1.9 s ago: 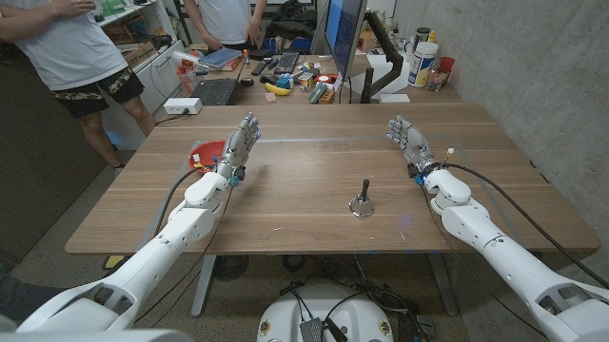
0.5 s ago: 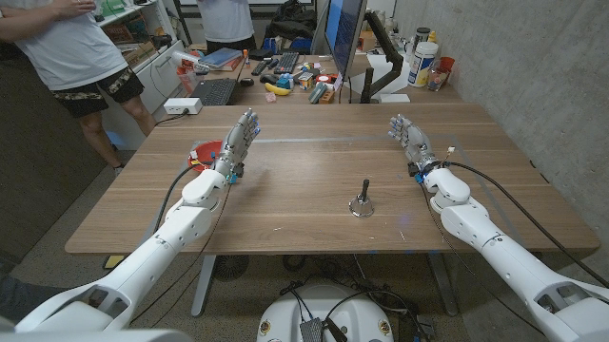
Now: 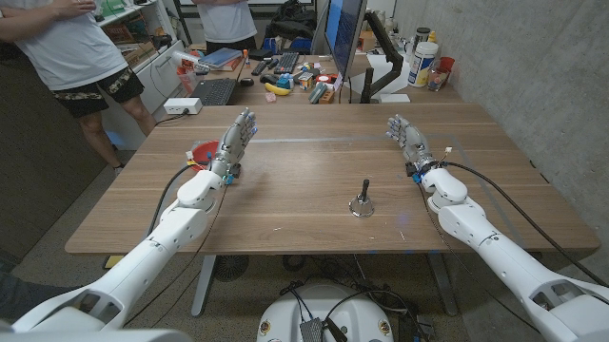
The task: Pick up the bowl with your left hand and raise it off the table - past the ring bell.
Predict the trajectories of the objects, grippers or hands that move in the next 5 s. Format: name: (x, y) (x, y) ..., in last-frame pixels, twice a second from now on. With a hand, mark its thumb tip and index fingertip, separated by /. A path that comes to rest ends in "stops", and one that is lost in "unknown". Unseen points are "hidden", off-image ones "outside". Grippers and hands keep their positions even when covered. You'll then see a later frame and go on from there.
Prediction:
left robot hand: (252, 114)/(247, 108) (249, 113)/(244, 107) (246, 110)/(240, 106) (242, 108)/(238, 104) (239, 107)/(235, 103) (237, 106)/(234, 102) (231, 107)/(231, 102) (225, 109)/(226, 102) (221, 108)/(223, 101) (220, 108)/(220, 102) (221, 107)/(217, 103)

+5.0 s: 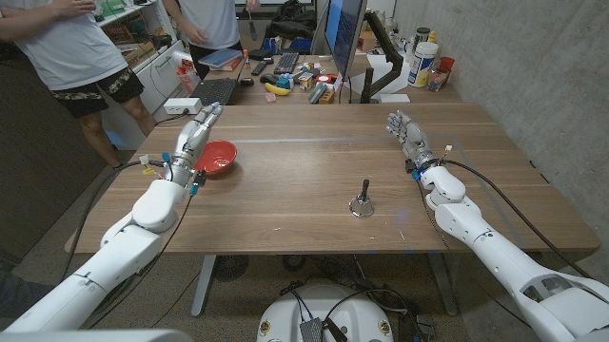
left robot hand: (221, 107)/(217, 103) (218, 108)/(213, 103) (215, 109)/(208, 105) (213, 110)/(205, 105) (210, 111)/(202, 105) (209, 113)/(198, 106) (208, 114)/(194, 107) (208, 115)/(191, 108) (209, 116)/(189, 108) (209, 118)/(188, 108) (209, 122)/(187, 110)

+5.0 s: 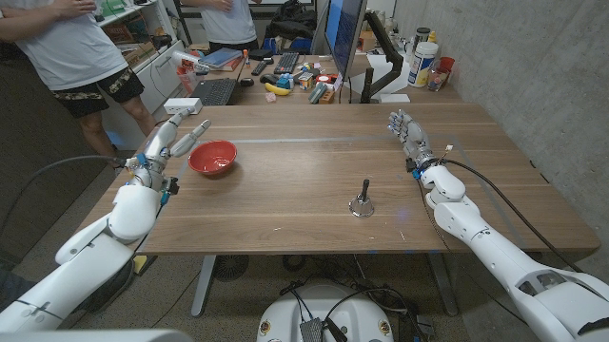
left robot hand: (209, 122)/(187, 110) (210, 125)/(189, 111) (210, 130)/(189, 112) (210, 134)/(189, 113) (209, 138)/(188, 114) (209, 142)/(188, 116) (210, 143)/(190, 120) (213, 145)/(194, 123) (217, 148)/(199, 126) (219, 152)/(201, 129) (220, 158)/(203, 135)

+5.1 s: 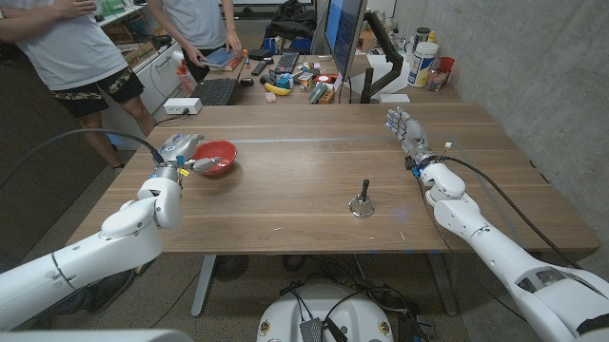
left robot hand: (221, 160)/(204, 137) (224, 161)/(206, 139) (226, 164)/(208, 143) (227, 167)/(210, 146) (228, 169)/(211, 149) (229, 171)/(212, 150) (230, 173)/(213, 152) (231, 175)/(214, 154) (232, 176)/(215, 156) (232, 177)/(216, 158) (232, 178)/(218, 160)

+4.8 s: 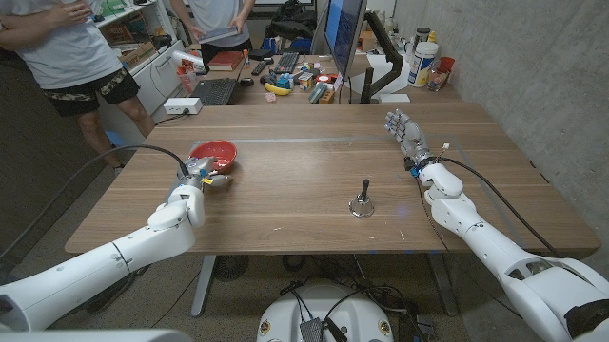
red bowl: (212, 157) (212, 157) (212, 157) (211, 158) (212, 159) (212, 160) (211, 160) (209, 159) (207, 155) (206, 149) (206, 143)
left robot hand: (232, 178)/(217, 160) (233, 178)/(219, 161) (232, 178)/(220, 163) (228, 177)/(220, 165) (226, 177)/(220, 165) (224, 177)/(221, 165) (223, 175)/(219, 163) (220, 172)/(216, 159) (218, 168)/(214, 153) (217, 163)/(213, 149) (216, 157)/(212, 143)

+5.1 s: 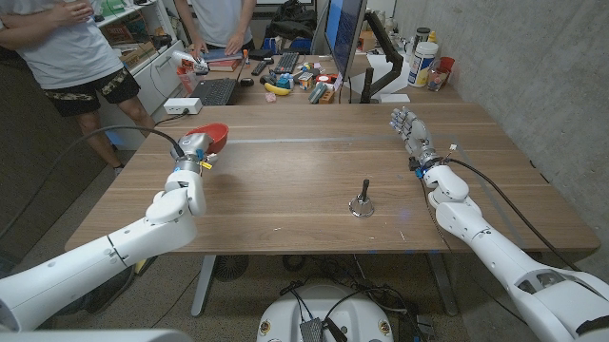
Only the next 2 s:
red bowl: (206, 142) (204, 131) (204, 122) (202, 113) (200, 105)
left robot hand: (216, 156)/(212, 142) (215, 148)/(211, 131) (215, 141)/(211, 123) (214, 135)/(210, 115) (212, 127)/(208, 106)

